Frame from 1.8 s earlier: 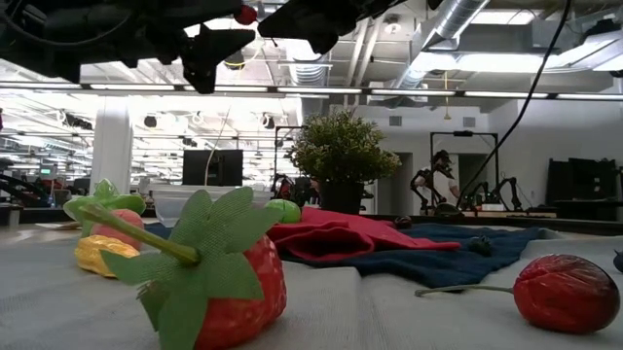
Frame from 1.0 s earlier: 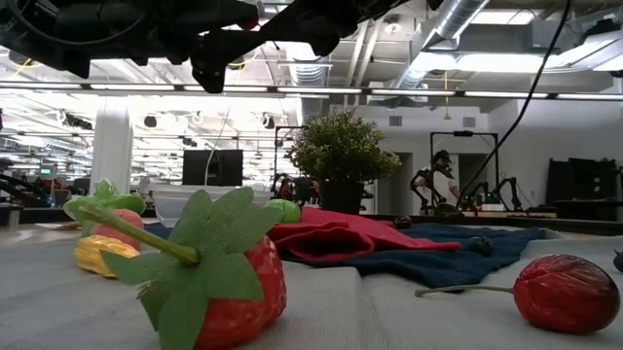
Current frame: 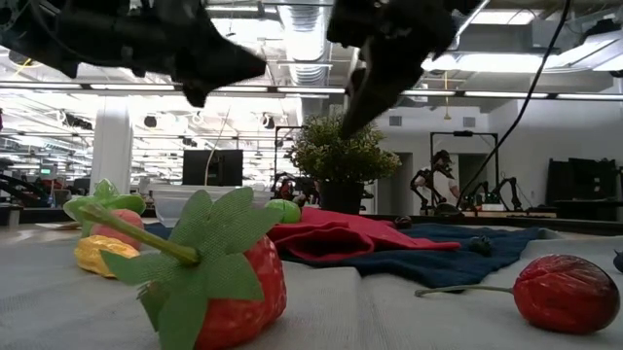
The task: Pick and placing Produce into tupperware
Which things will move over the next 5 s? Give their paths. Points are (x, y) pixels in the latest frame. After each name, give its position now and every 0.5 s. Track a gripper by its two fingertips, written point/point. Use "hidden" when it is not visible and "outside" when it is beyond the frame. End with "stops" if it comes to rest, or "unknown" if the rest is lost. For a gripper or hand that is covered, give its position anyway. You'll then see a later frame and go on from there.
robot's left gripper: (264, 74)/(266, 69) (226, 152)/(231, 150) (218, 177)/(226, 173) (244, 145)/(257, 133) outside (182, 0)/outside outside (174, 1)/outside (175, 5)/outside (189, 39)/(176, 16) (187, 31)/(172, 7)
robot's right gripper: (354, 125)/(344, 137) (372, 125)/(357, 138) (375, 119)/(358, 134) (337, 42)/(313, 71) outside outside (478, 0)/(461, 28) (481, 51)/(465, 74) (469, 86)/(461, 105) (461, 95)/(458, 113) (431, 70)/(430, 92)

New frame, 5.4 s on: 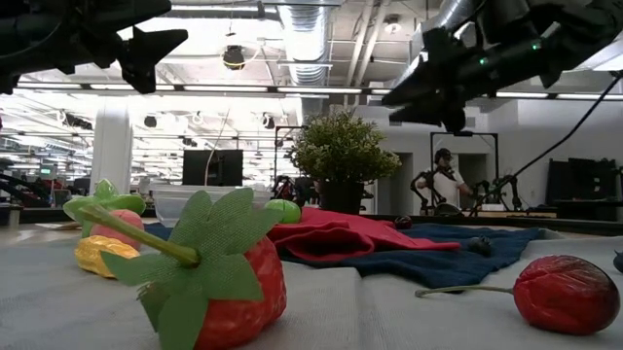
strawberry with green leaves: (202, 270) (202, 270) (202, 270) (202, 270) (204, 270) (218, 270) (219, 270) (207, 271) stops
robot's right gripper: (382, 102)/(390, 119) (425, 136)/(422, 154) (502, 149)/(476, 177) (484, 241)/(463, 232) (486, 247)/(467, 235) (485, 254)/(470, 244) (488, 254)/(481, 250) (496, 253)/(484, 248) (477, 234)/(477, 234) (496, 241)/(483, 239) (478, 238)/(460, 236)

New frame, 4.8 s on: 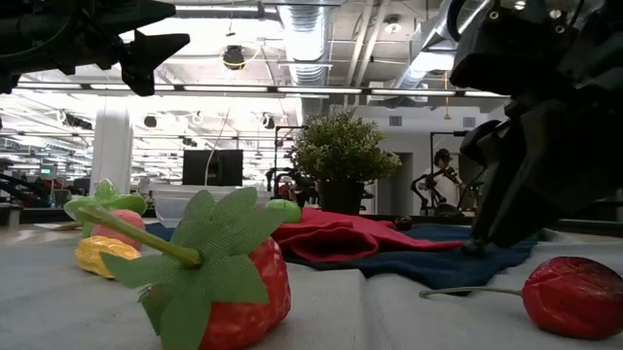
robot's right gripper: (491, 240)/(472, 237) (474, 242)/(458, 238) (473, 247)/(461, 244) (463, 244)/(460, 243) (465, 247)/(465, 247) (469, 245)/(469, 245) (474, 220)/(474, 220) (459, 233)/(443, 226) (458, 256)/(444, 247) (456, 248)/(454, 246) (471, 255)/(469, 255)

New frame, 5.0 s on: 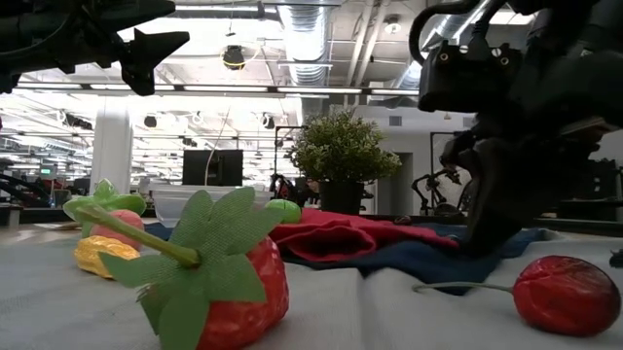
dark blueberry: (462, 244) (463, 244) (464, 244) (462, 244) (458, 245) (453, 245) (452, 245) (451, 245) (449, 244) (444, 242) (430, 241)
robot's right gripper: (475, 257)/(473, 256) (491, 264)/(476, 259) (475, 235)/(461, 232) (461, 239)/(447, 235) (461, 242)/(450, 239) (456, 245)/(447, 242) (459, 252)/(455, 251) (463, 249)/(456, 247) (467, 254)/(456, 251) (456, 248)/(447, 247) (447, 242)/(439, 242)

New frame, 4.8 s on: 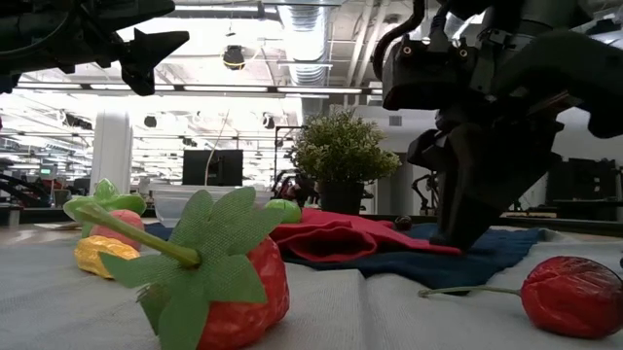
dark blueberry: (440, 241) (418, 240) (411, 245) (415, 244) (415, 244) hidden hidden hidden hidden hidden hidden
strawberry with green leaves: (203, 271) (203, 271) (203, 271) (203, 271) (205, 271) (233, 273) (289, 274) (327, 275) (329, 275) (346, 275) (363, 275)
red cherry with stem: (570, 297) (570, 297) (570, 297) (570, 297) (572, 297) (594, 300) (596, 303) (565, 301) (566, 301) stops
robot's right gripper: (452, 246)/(443, 245) (436, 239)/(432, 239) (417, 230)/(405, 231) (417, 228)/(402, 230) (418, 257)/(404, 256) (426, 261)/(415, 259) (456, 258)/(438, 257) (456, 256)/(434, 256) (453, 251)/(435, 251) (463, 254)/(446, 253) (461, 248)/(450, 248)

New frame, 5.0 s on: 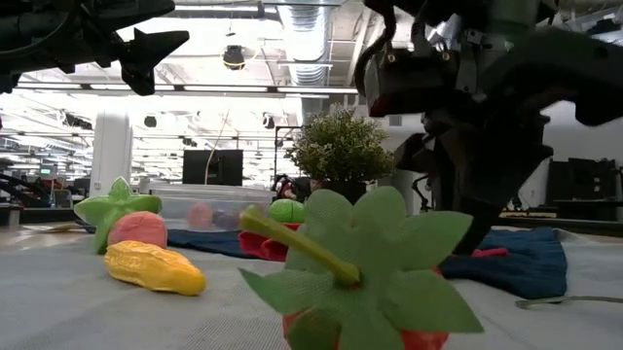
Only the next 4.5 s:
robot's left gripper: (189, 33)/(175, 7) (189, 32)/(175, 7) (184, 12)/outside (184, 13)/outside (184, 14)/outside (184, 14)/outside (185, 18)/outside (187, 26)/outside (218, 66)/(217, 46) (277, 130)/(286, 120)
robot's right gripper: (461, 248)/(450, 248) (378, 194)/(371, 194) (251, 130)/(252, 131) (236, 132)/(238, 134) (227, 161)/(231, 163) (230, 163)/(241, 170) (291, 122)/(291, 130) (363, 8)/(352, 33) outside/(417, 0) outside/(460, 6)

